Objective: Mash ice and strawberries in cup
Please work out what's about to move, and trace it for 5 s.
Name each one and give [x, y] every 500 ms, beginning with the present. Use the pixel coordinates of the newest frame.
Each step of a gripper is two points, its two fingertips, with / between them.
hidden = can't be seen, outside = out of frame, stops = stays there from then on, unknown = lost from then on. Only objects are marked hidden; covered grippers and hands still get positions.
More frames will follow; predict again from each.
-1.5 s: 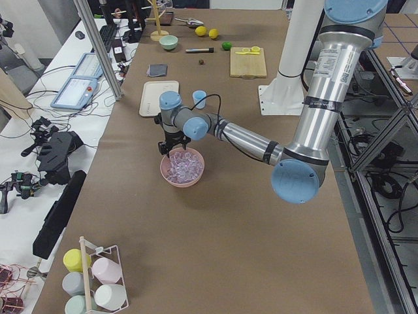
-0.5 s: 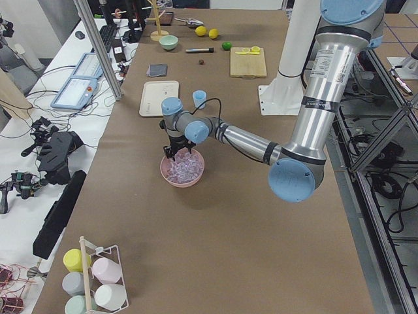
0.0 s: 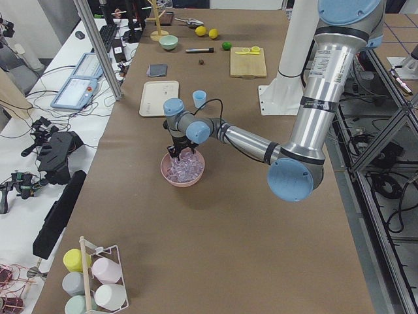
clear ice cube: [185, 157] [185, 157] [186, 156] [183, 156] [178, 154] [178, 145] [189, 120] [199, 96] [201, 88] [199, 90] hidden
robot's left gripper: [179, 159]/[193, 153] [180, 160]/[192, 155] [182, 159]/[191, 155] [183, 158]/[191, 155] [181, 158]/[185, 156] [169, 151]/[173, 149] [169, 114]/[172, 111] [193, 91]/[194, 88] [202, 86]/[204, 83] [198, 89]/[199, 86] [195, 92]/[197, 89]

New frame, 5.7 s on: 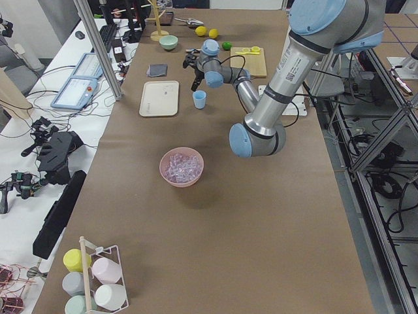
robot's left gripper: [194, 91]/[200, 80] [189, 88]/[195, 76] [179, 103]/[184, 89] [176, 127]/[180, 112] [177, 134]/[181, 119] stops
robot's right gripper: outside outside outside [203, 1]/outside [197, 17]/[193, 13] [194, 32]/[191, 27] [199, 48]/[196, 43] [203, 58]/[199, 53] [204, 62]/[199, 56] [204, 63]/[200, 58] [203, 63]/[201, 61]

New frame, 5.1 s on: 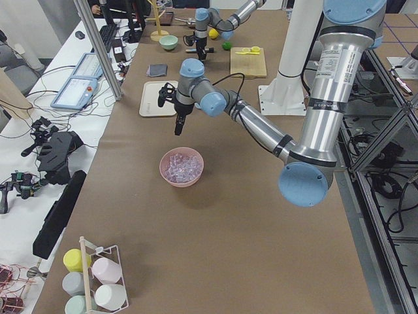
robot's left gripper: [177, 134]/[181, 119] [177, 133]/[181, 119] [177, 134]/[180, 119] [176, 135]/[179, 120] [175, 135]/[179, 121] [175, 136]/[178, 121] [174, 136]/[178, 122] [174, 136]/[178, 121] [173, 134]/[177, 120] [172, 129]/[176, 115] [172, 127]/[176, 113]
robot's right gripper: [203, 63]/[201, 61] [195, 59]/[193, 57] [188, 64]/[187, 62] [194, 78]/[193, 76] [200, 88]/[199, 86] [200, 93]/[199, 90] [200, 94]/[198, 89] [195, 79]/[194, 72] [188, 49]/[189, 42] [190, 45]/[191, 37] [192, 49]/[192, 42]

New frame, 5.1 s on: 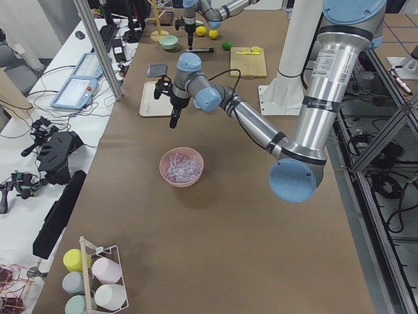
steel muddler with black tip: [199, 50] [199, 50] [199, 50] [193, 48] [185, 44] [180, 44] [180, 50] [183, 58] [186, 65] [186, 69] [189, 73]
robot's left gripper: [172, 127]/[177, 112] [172, 125]/[176, 111] [171, 125]/[176, 110] [171, 123]/[175, 109] [170, 130]/[175, 115] [174, 166]/[175, 149] [189, 197]/[183, 179] [194, 199]/[187, 179] [196, 201]/[188, 182] [198, 202]/[189, 183] [198, 204]/[189, 186]
robot's right gripper: [192, 50]/[192, 43] [193, 53]/[193, 46] [192, 53]/[192, 50] [184, 46]/[184, 44] [173, 40]/[173, 39] [171, 45]/[170, 44] [172, 50]/[170, 49] [172, 54]/[170, 53] [181, 57]/[179, 56] [181, 61]/[179, 59] [182, 65]/[180, 64]

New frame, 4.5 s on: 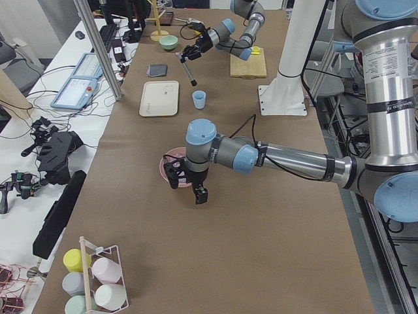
steel muddler with black tip: [186, 69] [189, 73] [191, 77] [194, 81] [195, 83] [196, 85] [193, 78] [190, 72] [191, 76] stops
robot's left gripper: [198, 202]/[189, 183] [198, 205]/[189, 186] [199, 206]/[190, 187] [199, 207]/[190, 188] [199, 209]/[190, 190] [198, 210]/[189, 191] [198, 211]/[189, 192] [198, 211]/[189, 192] [196, 214]/[188, 195] [195, 218]/[186, 199] [194, 218]/[186, 199]
robot's right gripper: [181, 61]/[179, 60] [182, 65]/[180, 64] [186, 70]/[184, 68] [188, 73]/[186, 71] [191, 78]/[190, 75] [191, 78]/[190, 76] [189, 69]/[187, 67] [185, 63]/[183, 61] [184, 70]/[183, 68] [187, 74]/[185, 72] [187, 77]/[186, 75]

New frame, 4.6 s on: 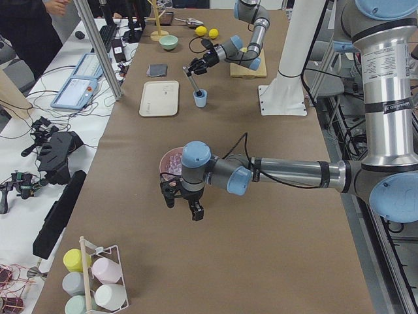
steel muddler with black tip: [192, 82] [190, 77] [187, 73] [183, 66] [172, 55] [170, 45] [182, 34] [189, 38] [196, 42] [203, 46] [202, 49]
robot's left gripper: [194, 218]/[186, 199] [194, 218]/[186, 199] [193, 217]/[185, 198] [191, 217]/[184, 197] [184, 200]/[179, 180] [174, 175]/[172, 155] [174, 160]/[175, 142] [173, 155]/[176, 137] [170, 152]/[174, 134] stops
robot's right gripper: [187, 75]/[186, 73] [187, 77]/[186, 75] [186, 74]/[184, 72] [179, 59]/[178, 57] [164, 52]/[163, 50] [160, 39]/[159, 38] [172, 33]/[172, 32] [185, 39]/[186, 37] [194, 45]/[194, 43] [196, 49]/[196, 47] [194, 50]/[194, 48]

